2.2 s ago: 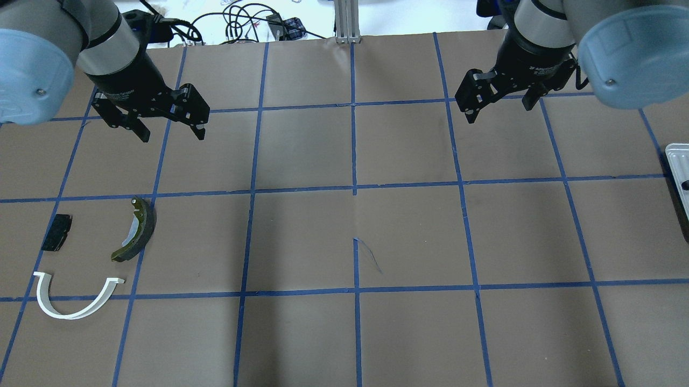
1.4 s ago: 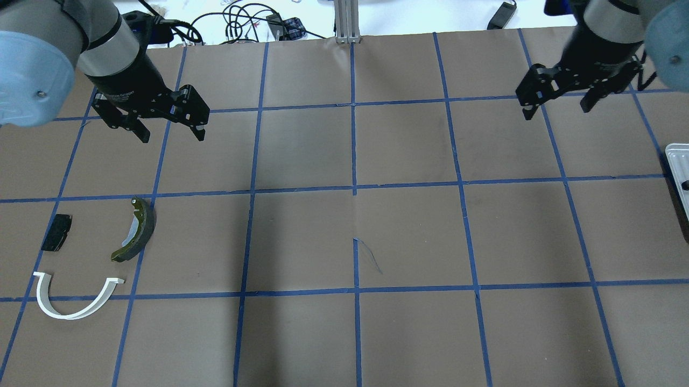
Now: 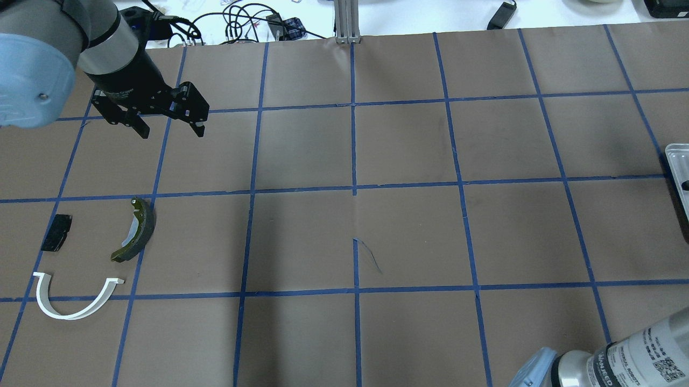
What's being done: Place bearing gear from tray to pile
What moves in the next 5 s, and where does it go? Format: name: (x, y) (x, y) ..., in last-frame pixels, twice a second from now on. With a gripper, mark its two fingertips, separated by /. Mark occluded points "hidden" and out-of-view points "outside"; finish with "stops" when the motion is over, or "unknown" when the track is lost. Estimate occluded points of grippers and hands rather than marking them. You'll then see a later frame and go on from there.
small black bearing gear: hidden hidden hidden hidden hidden hidden hidden (477, 139) hidden hidden (334, 213)
robot's right gripper: outside outside outside outside outside outside (644, 145)/(653, 143) (527, 136)/(537, 134) (409, 155)/(418, 154) (338, 193)/(348, 195) (319, 201)/(331, 203)

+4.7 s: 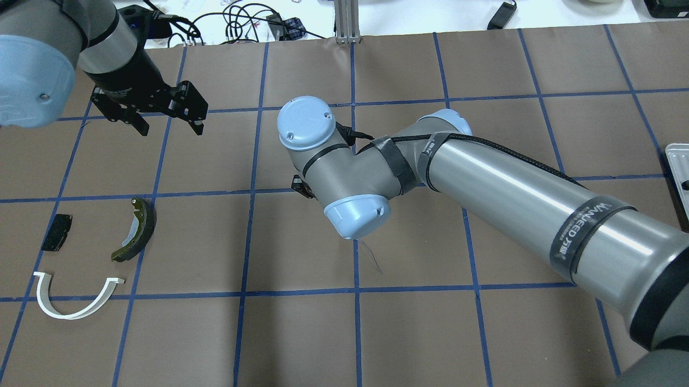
small black bearing gear: hidden (334, 213) (334, 213) (334, 213) (334, 213) (334, 213) (334, 213) (334, 213) (328, 198) (297, 178) (183, 137)
robot's left gripper: (150, 132)/(199, 131) (151, 133)/(200, 131) (163, 129)/(211, 127) (230, 138)/(274, 136) (287, 160)/(327, 161) (302, 191)/(338, 194) (314, 208)/(345, 208) (318, 215)/(342, 215) (324, 207)/(334, 207) (288, 164)/(298, 163) (176, 134)/(186, 134)
robot's right gripper: (328, 202)/(338, 204) (323, 190)/(339, 194) (418, 127)/(458, 125) (553, 109)/(593, 94) (661, 134)/outside outside outside outside outside outside outside

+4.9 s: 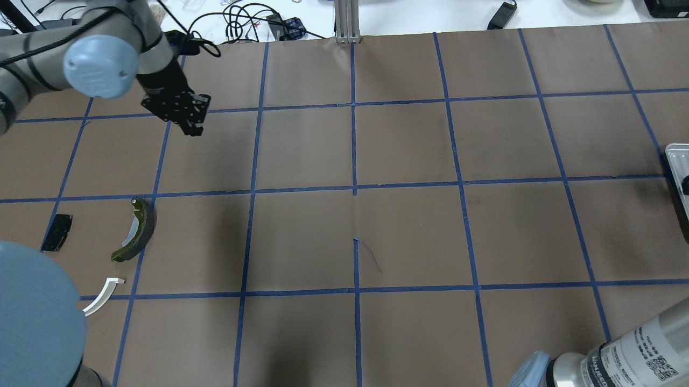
small black bearing gear: (194, 133) (113, 162) (97, 189) (94, 212) (106, 220) (110, 224) (111, 225) (111, 225) (111, 225) (111, 225) hidden
small black bearing gear: (686, 185) (688, 183) (640, 167) (580, 154) (487, 162) (388, 192) (345, 214) (329, 224) stops
robot's left gripper: (190, 133)/(200, 134) (107, 159)/(117, 159) (87, 194)/(96, 195) (94, 213)/(103, 213) (105, 221)/(113, 221) (97, 219)/(117, 218) (78, 193)/(112, 192) (99, 155)/(138, 153) (164, 147)/(204, 146) (245, 160)/(284, 159) (290, 191)/(327, 191)
robot's right gripper: outside outside (660, 161)/(665, 154) (574, 154)/(582, 148) (462, 167)/(471, 164) (384, 191)/(394, 189) (343, 215)/(353, 214) (328, 214)/(349, 212) (395, 139)/(440, 136) (442, 121)/(497, 121) (448, 126)/(504, 125)

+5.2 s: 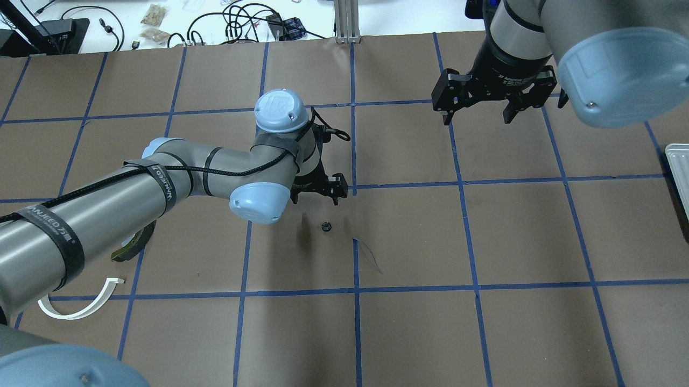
small black bearing gear: (326, 227) (326, 227) (326, 227) (326, 227) (325, 227) (325, 227) (325, 227) (323, 225) (314, 207) (214, 169) (141, 174)
robot's left gripper: (298, 201)/(335, 202) (303, 213)/(339, 213) (311, 217)/(334, 217) (324, 217)/(324, 217) (321, 210)/(321, 210) (311, 218)/(334, 218) (307, 222)/(338, 222) (318, 225)/(329, 225) (306, 200)/(316, 199) (212, 154)/(223, 153) (96, 173)/(106, 173)
robot's right gripper: (448, 120)/(504, 119) (455, 120)/(512, 117) (461, 120)/(519, 117) stops

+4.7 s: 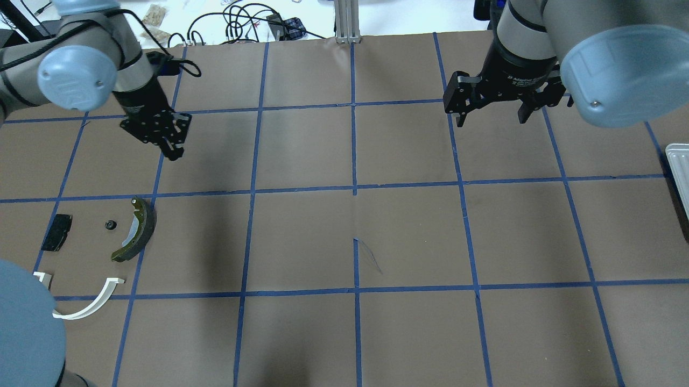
small black bearing gear: (173, 156) (126, 183) (83, 208) (92, 219) (96, 223) (99, 225) stops
robot's left gripper: (171, 155)/(181, 155) (78, 183)/(88, 183) (80, 207)/(89, 207) (93, 221)/(102, 222) (95, 224)/(104, 225) (96, 223)/(104, 224) (85, 219)/(111, 221) (77, 202)/(114, 205) (92, 159)/(134, 160) (135, 133)/(182, 133) (154, 130)/(204, 130)

